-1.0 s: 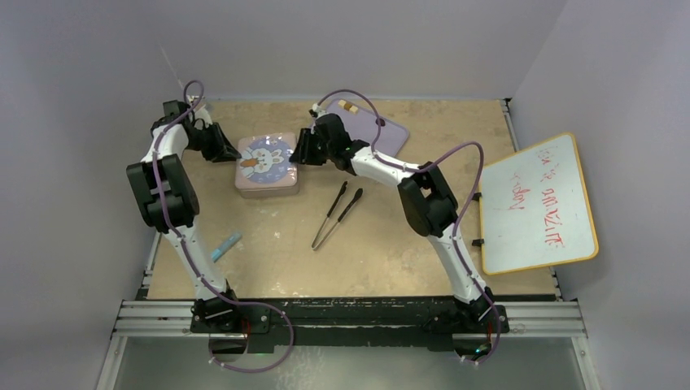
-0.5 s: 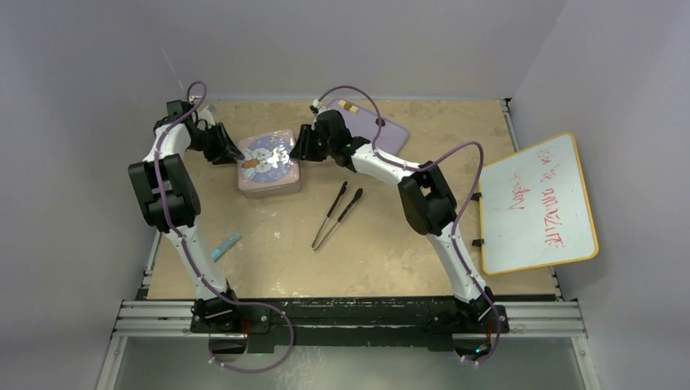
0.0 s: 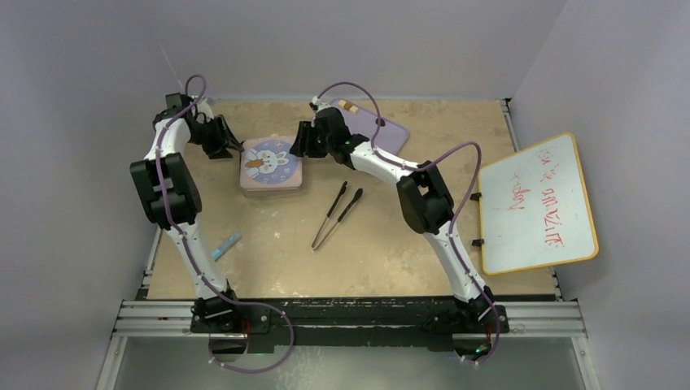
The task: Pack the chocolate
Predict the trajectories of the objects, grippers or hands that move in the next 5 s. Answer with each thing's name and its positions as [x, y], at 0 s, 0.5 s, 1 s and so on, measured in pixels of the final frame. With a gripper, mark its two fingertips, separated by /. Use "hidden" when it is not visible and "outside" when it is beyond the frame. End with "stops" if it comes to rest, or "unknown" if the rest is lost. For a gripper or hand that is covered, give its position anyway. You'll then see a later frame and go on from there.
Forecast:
robot's right gripper: [292, 152]/[303, 152] [293, 151]/[301, 151] [294, 148]/[299, 149] [298, 150]/[301, 152] [296, 148]/[298, 150] [293, 144]/[295, 145] [291, 140]/[293, 141] [292, 139]/[293, 141] [292, 144]/[293, 145] [292, 144]/[293, 145] [296, 143]/[306, 149]

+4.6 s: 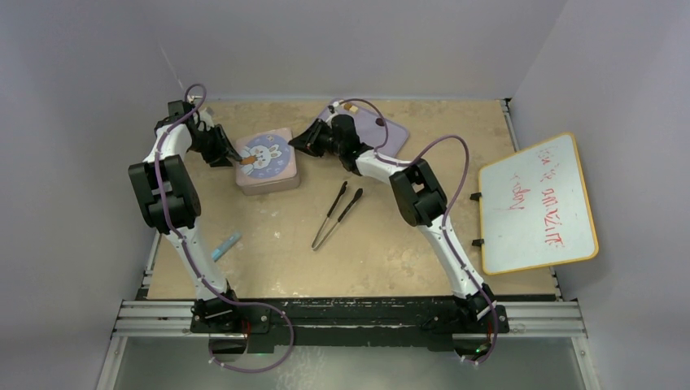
robot's left gripper: [234, 163]/[241, 158] [235, 163]/[242, 159] [239, 163]/[247, 158] [239, 163]/[248, 157] [239, 163]/[250, 157] [241, 164]/[251, 157] [238, 131]/[244, 127] [249, 140]/[254, 136] [249, 141]/[254, 137] [244, 139]/[252, 133] [254, 113]/[272, 107]
robot's right gripper: [291, 143]/[294, 146] [298, 146]/[309, 152] [301, 152]/[314, 158] [295, 143]/[308, 148] [290, 157]/[304, 158] [296, 160]/[301, 160] [295, 160]/[303, 161] [299, 136]/[302, 136] [292, 144]/[292, 144] [298, 147]/[300, 147] [321, 145]/[347, 142]

